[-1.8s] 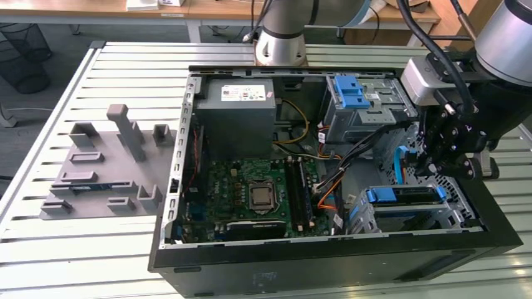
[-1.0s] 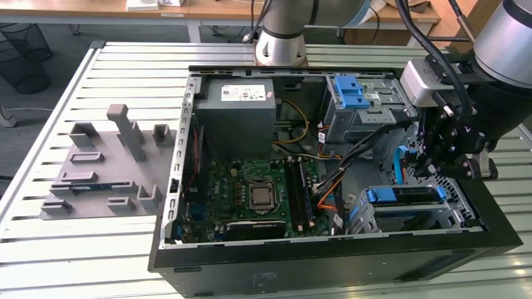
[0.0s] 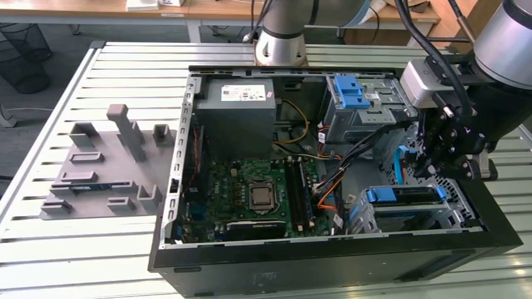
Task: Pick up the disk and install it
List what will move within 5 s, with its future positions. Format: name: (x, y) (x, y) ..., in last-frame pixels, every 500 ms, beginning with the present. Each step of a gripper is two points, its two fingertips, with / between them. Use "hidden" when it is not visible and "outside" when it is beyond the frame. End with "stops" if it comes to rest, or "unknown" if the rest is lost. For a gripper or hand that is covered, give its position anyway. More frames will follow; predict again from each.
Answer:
black robot gripper: (414, 172)/(416, 176) (413, 172)/(415, 177) (413, 174)/(415, 178) (413, 175)/(415, 180) (412, 177)/(414, 181) (412, 179)/(414, 183) (411, 181)/(414, 185) stops

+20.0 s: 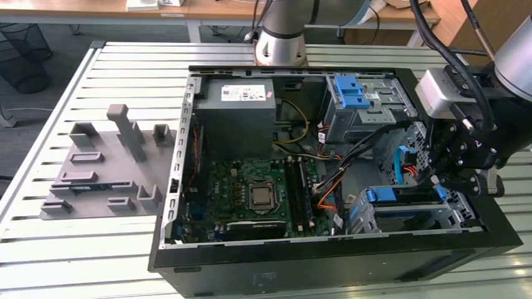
black robot gripper: (416, 182)/(418, 186) (413, 182)/(415, 186) (410, 182)/(412, 186) (409, 181)/(411, 185) (408, 180)/(411, 184) (408, 176)/(411, 181) (408, 173)/(411, 177) (408, 170)/(411, 174) (410, 163)/(412, 167) (409, 158)/(411, 162) (406, 154)/(409, 158)

